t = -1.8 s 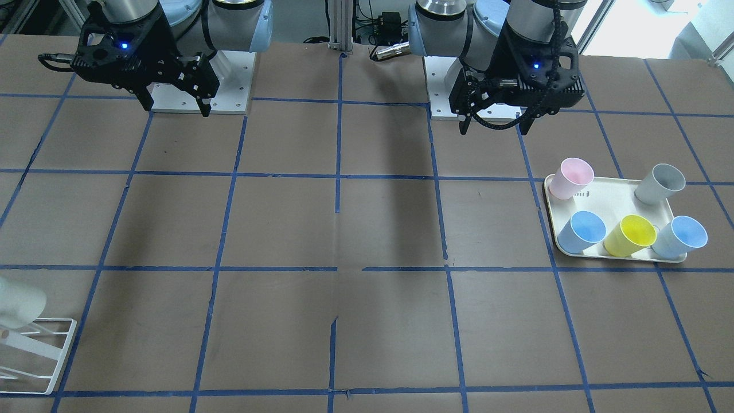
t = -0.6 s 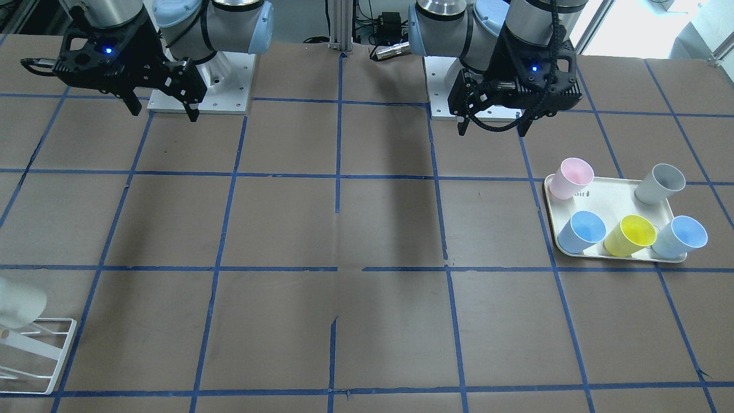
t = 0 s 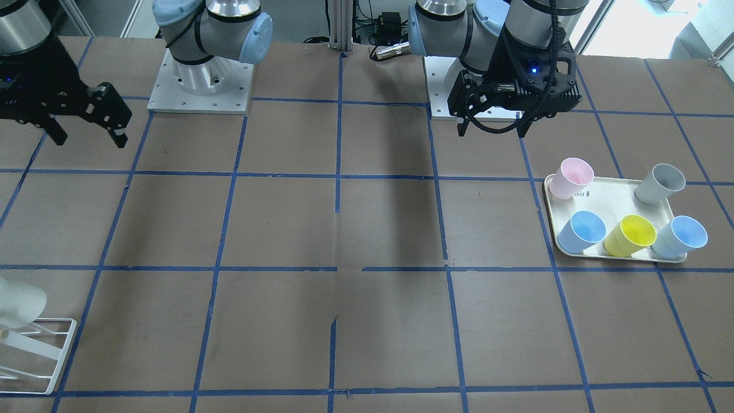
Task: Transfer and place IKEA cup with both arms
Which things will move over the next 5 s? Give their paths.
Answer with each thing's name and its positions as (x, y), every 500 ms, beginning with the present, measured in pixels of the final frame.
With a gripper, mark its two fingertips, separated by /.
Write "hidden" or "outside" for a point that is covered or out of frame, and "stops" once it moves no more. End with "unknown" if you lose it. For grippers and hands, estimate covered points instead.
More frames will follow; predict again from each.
white plastic cup: (15, 302) (15, 302) (15, 302) (15, 302) (15, 302) (15, 302) (15, 302) (15, 302) (15, 302) (12, 287) (7, 263)
robot's right gripper: (123, 143)/(67, 141) (65, 184)/(4, 185) (30, 232)/outside (24, 263)/outside (23, 273)/outside (20, 283)/outside (25, 286)/outside (25, 288)/outside (20, 290)/outside (13, 288)/outside outside

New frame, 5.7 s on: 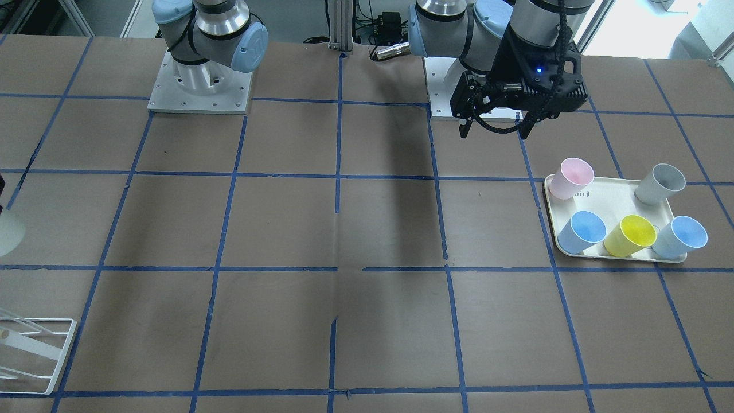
white plastic cup: (0, 228) (97, 204) (184, 170) (271, 136) (349, 105) (356, 106) (363, 107) (366, 107) (370, 104) (377, 100) (382, 96)
robot's left gripper: (518, 136)/(464, 135) (509, 134)/(456, 130) (524, 136)/(483, 124) (561, 132)/(541, 112) (525, 131)/(526, 104) (452, 119)/(452, 87) (421, 117)/(424, 84) (414, 126)/(419, 94) (404, 130)/(409, 97) (397, 134)/(402, 104) (394, 132)/(398, 101)
robot's right gripper: outside (99, 193)/(57, 190) (213, 164)/(176, 159) (292, 122)/(260, 124) (348, 91)/(327, 100) (350, 93)/(341, 102) (351, 102)/(347, 108) (352, 101)/(349, 107) (354, 102)/(351, 107) (367, 94)/(361, 100) (369, 92)/(363, 98)

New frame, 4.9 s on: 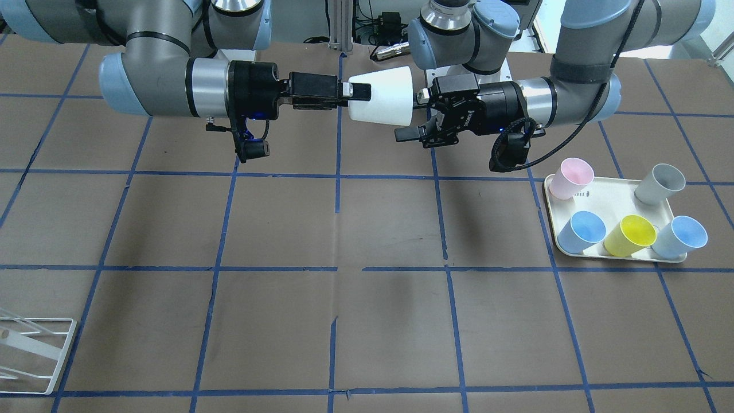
white plastic cup: (382, 96) (382, 96) (382, 95) (386, 95) (396, 94) (405, 93) (442, 100) (518, 116) (582, 132) (605, 145) (627, 158)
robot's left gripper: (394, 133)/(398, 103) (393, 127)/(397, 95) (387, 117)/(388, 106) (388, 110)/(388, 107) (390, 108)/(391, 107) (399, 109)/(399, 107) (455, 113)/(455, 112) (524, 132)/(523, 131) (601, 138)/(599, 137) (641, 147)/(640, 147) (652, 167)/(651, 166)
robot's right gripper: (369, 92)/(363, 98) (369, 94)/(363, 100) (369, 96)/(363, 101) (369, 96)/(363, 101) (357, 99)/(350, 102) (283, 139)/(285, 135) (254, 136)/(239, 127) (222, 126)/(193, 112) (221, 127)/(179, 114) (213, 134)/(165, 126) (211, 138)/(162, 131)

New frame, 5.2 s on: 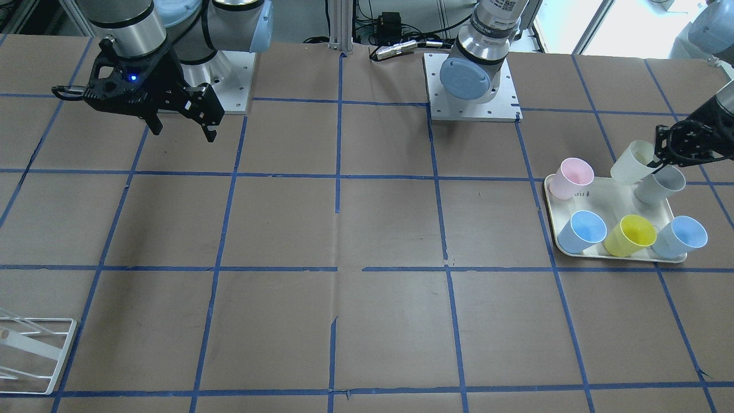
white plastic cup: (634, 162) (628, 167) (622, 173) (618, 176) stops
robot's left gripper: (650, 171)/(649, 170) (642, 179)/(640, 178) (636, 183)/(635, 182) (633, 185)/(631, 184) (632, 186)/(630, 185) (632, 187)/(628, 185) (646, 190)/(621, 177) (654, 185)/(624, 171) (661, 172)/(624, 159) (620, 145)/(576, 140) (546, 119)/(498, 122)
robot's right gripper: (210, 138)/(161, 131) (206, 134)/(154, 129) (217, 130)/(166, 127) (223, 129)/(172, 127) (216, 131)/(163, 126) stops

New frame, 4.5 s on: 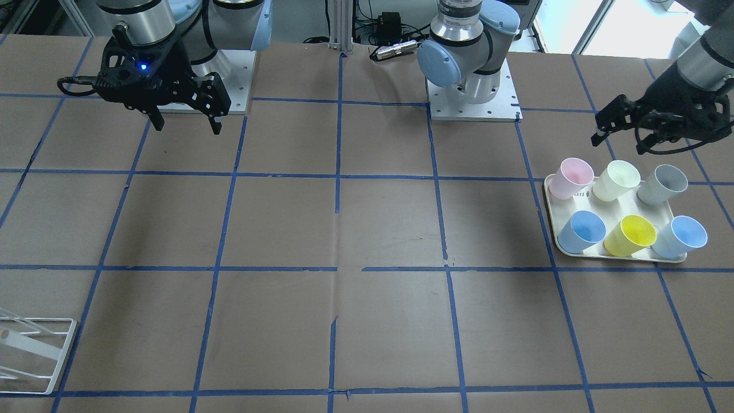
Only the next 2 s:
robot's left gripper: (625, 147)/(582, 141) (550, 122)/(503, 124) (540, 107)/(486, 110) (529, 124)/(475, 124) (529, 112)/(475, 110)

